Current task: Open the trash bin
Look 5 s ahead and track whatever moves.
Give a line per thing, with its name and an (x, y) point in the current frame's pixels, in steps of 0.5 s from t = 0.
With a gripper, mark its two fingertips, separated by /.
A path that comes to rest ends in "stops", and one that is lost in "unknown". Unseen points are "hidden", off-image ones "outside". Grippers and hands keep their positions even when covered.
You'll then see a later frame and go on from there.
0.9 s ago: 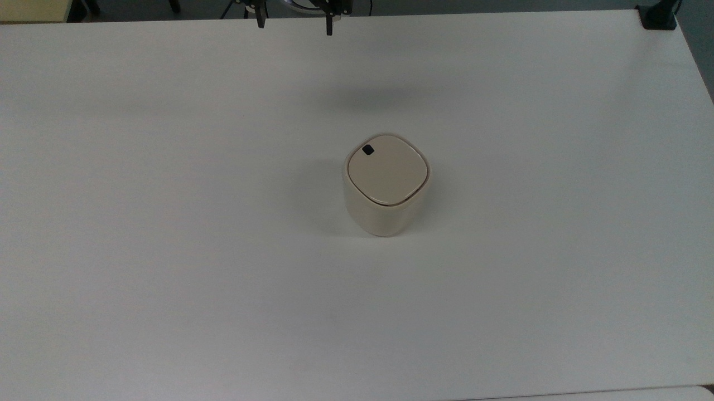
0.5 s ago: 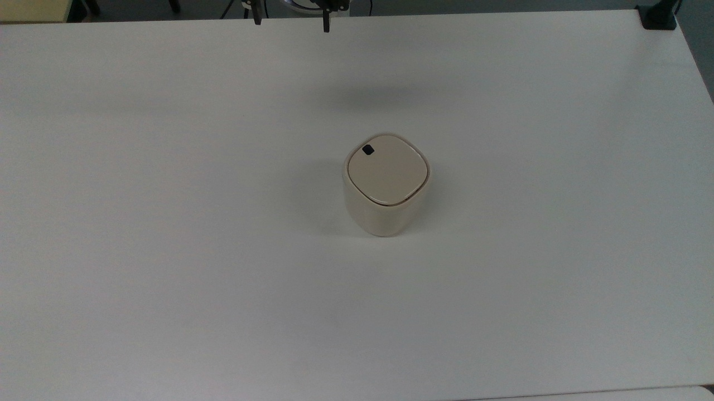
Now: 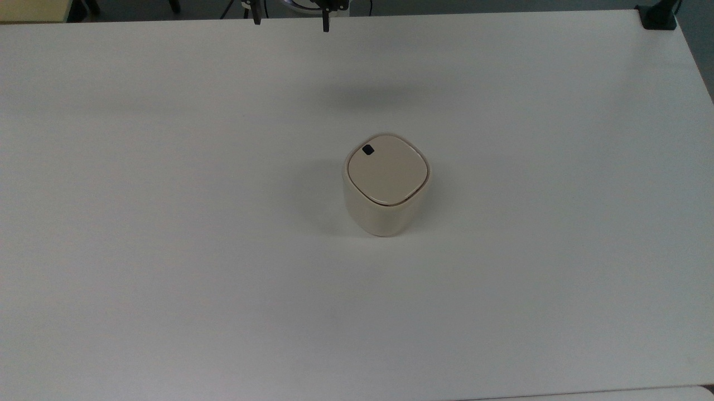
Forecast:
beige trash bin lid: (388, 170) (388, 170) (388, 170) (388, 170) (388, 170) (388, 170) (388, 171) (389, 169) (403, 171) stops
gripper: (263, 22)/(325, 28) (276, 29)/(311, 32) (295, 33)/(295, 33) (332, 85)/(333, 85) (361, 132)/(361, 132) (373, 153)/(373, 153) (373, 158)/(373, 158) (371, 147)/(371, 147) (325, 77)/(326, 77) (263, 23)/(269, 23) (237, 17)/(293, 20)

